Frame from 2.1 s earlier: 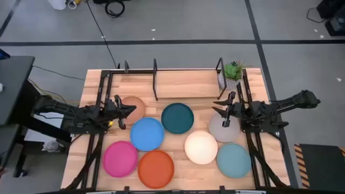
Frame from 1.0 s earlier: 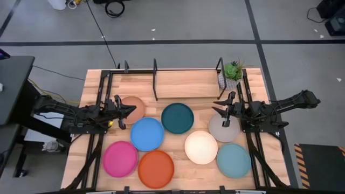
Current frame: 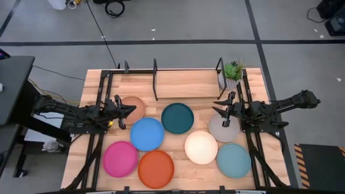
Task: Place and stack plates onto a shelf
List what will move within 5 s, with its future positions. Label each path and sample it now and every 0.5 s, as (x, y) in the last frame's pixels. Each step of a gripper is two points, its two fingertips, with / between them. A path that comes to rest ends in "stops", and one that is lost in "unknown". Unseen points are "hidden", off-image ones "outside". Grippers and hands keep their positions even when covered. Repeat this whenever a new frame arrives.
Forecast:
dark teal plate: (177, 118) (177, 118) (177, 118) (177, 118) (177, 118) (177, 118) (180, 115) (188, 100) (199, 86) (205, 81) (205, 81)
robot's left gripper: (136, 107)/(137, 107) (135, 105)/(135, 105) (134, 115)/(134, 115) (138, 113)/(138, 113) (145, 108)/(146, 113) stops
robot's right gripper: (212, 107)/(213, 102) (215, 105)/(215, 101) (209, 106)/(210, 102) (200, 116)/(200, 113) (194, 127)/(192, 123) (193, 128)/(190, 124) (192, 126)/(192, 126) (195, 119)/(195, 119) (203, 98)/(203, 98) (206, 96)/(206, 95) (203, 102)/(203, 95)

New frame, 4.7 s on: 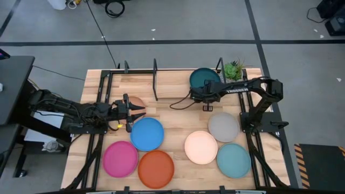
blue plate: (147, 134) (147, 134) (147, 134) (147, 134) (147, 134) (146, 131) (158, 120) (179, 96) (198, 79) (204, 78) (205, 79)
robot's left gripper: (146, 108)/(146, 113) (146, 108)/(146, 113) (145, 106)/(146, 110) (145, 102)/(146, 106) stops
robot's right gripper: (207, 97)/(207, 94) (193, 112)/(191, 105) (178, 129)/(174, 124) (170, 134)/(165, 130) (165, 138)/(160, 136) (160, 136)/(159, 135) (169, 131)/(168, 131) (187, 105)/(187, 104) (199, 89)/(199, 88) (202, 92)/(203, 88) (198, 114)/(198, 110)

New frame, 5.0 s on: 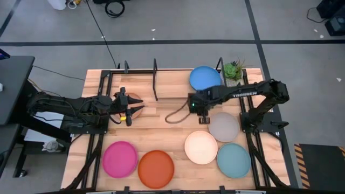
cream plate: (201, 147) (201, 147) (201, 147) (202, 146) (198, 138) (194, 128) (193, 125) (192, 124) (192, 123) (187, 105) (186, 88)
robot's left gripper: (144, 101)/(145, 106) (144, 101)/(145, 106) (144, 101)/(145, 106) (144, 101)/(145, 106) (149, 122)/(148, 127) (162, 123)/(162, 127) (175, 121)/(174, 125) (184, 121)/(182, 123) (183, 122)/(183, 122) (179, 108)/(179, 109) (179, 90)/(179, 92)
robot's right gripper: (198, 114)/(198, 110) (197, 133)/(195, 128) (198, 134)/(197, 130) (202, 133)/(202, 131) (196, 124)/(196, 124) (193, 111)/(193, 111) (193, 109)/(193, 109) (193, 109)/(193, 109) (192, 109)/(192, 107) (196, 96)/(197, 91) (200, 89)/(201, 84)

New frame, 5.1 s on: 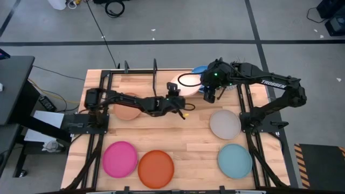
cream plate: (186, 85) (176, 79) (175, 85) (175, 87) (175, 87) (175, 86) (175, 84) stops
robot's left gripper: (180, 90)/(180, 91) (171, 86)/(171, 87) (171, 92)/(171, 96) (174, 97)/(175, 102) (177, 101)/(177, 106) (176, 95)/(176, 100) (175, 93)/(175, 98) (173, 94)/(173, 99) (165, 117)/(164, 122) (147, 127)/(147, 132) (136, 118)/(138, 123)
robot's right gripper: (199, 90)/(201, 85) (201, 92)/(202, 86) (201, 92)/(202, 86) (200, 94)/(201, 88) (200, 94)/(201, 88) (199, 94)/(200, 89) (199, 94)/(200, 89) (200, 95)/(200, 89) (203, 109)/(204, 104) (200, 114)/(201, 109) (196, 112)/(196, 106)

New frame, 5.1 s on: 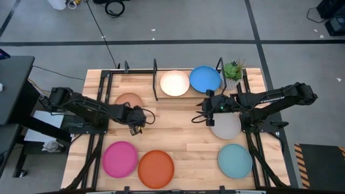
peach plate: (128, 107) (128, 107) (128, 104) (147, 91) (166, 78) (176, 77) (177, 79) (175, 81) stops
robot's left gripper: (134, 117)/(136, 122) (133, 114)/(135, 119) (134, 116)/(134, 116) (144, 94)/(144, 94) (166, 91)/(166, 91) (176, 98)/(175, 98) (175, 92)/(175, 92) (174, 93)/(174, 93) (176, 90)/(176, 95) (166, 126)/(165, 131) (161, 143)/(160, 148)

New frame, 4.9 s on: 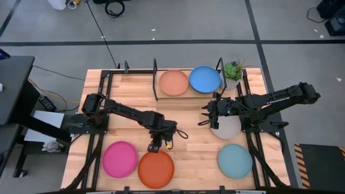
orange plate: (156, 169) (155, 173) (155, 175) (155, 175) (155, 175) (155, 171) (162, 149) (169, 129) (171, 123) (172, 121) (175, 116)
robot's left gripper: (161, 142)/(160, 147) (159, 147)/(158, 152) (158, 150)/(157, 155) (158, 153)/(157, 158) (158, 153)/(157, 157) (158, 154)/(158, 154) (165, 131)/(165, 131) (165, 110)/(165, 110) (167, 106)/(167, 107) (168, 106)/(168, 106) (170, 98)/(171, 102)
robot's right gripper: (201, 114)/(202, 109) (201, 114)/(202, 109) (201, 114)/(201, 109) (201, 113)/(201, 109) (201, 113)/(201, 109) (200, 113)/(201, 108) (201, 113)/(202, 108) (197, 121)/(195, 117) (187, 121)/(185, 116) (183, 121)/(182, 119) (185, 121)/(184, 120)

